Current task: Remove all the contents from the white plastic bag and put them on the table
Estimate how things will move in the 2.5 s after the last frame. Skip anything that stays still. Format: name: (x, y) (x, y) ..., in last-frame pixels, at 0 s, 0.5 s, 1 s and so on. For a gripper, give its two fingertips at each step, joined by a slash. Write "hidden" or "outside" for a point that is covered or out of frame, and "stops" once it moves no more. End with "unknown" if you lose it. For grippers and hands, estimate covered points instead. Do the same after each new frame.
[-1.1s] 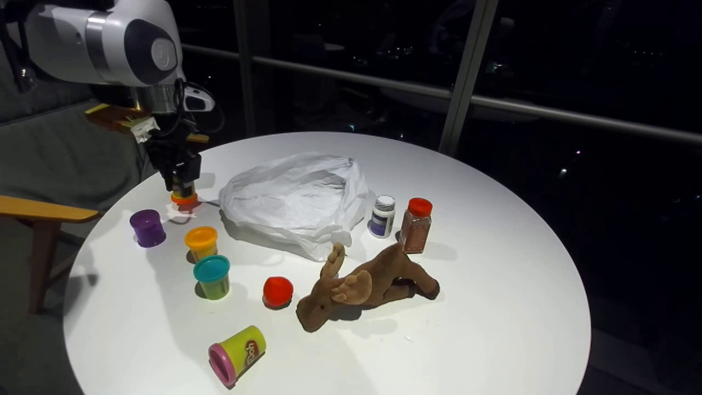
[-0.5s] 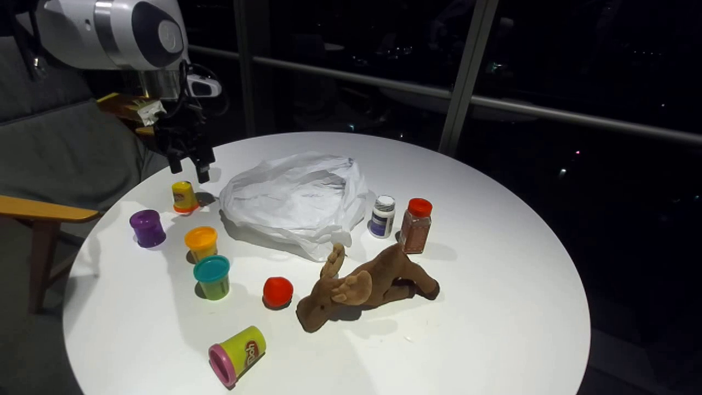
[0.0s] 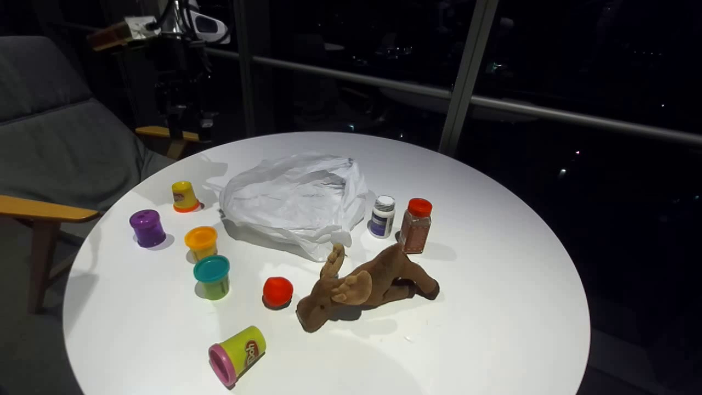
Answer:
gripper: (207, 139)/(180, 139) (229, 145)/(198, 146) (265, 162)/(210, 158) (178, 102)/(109, 110) outside/(20, 18) outside

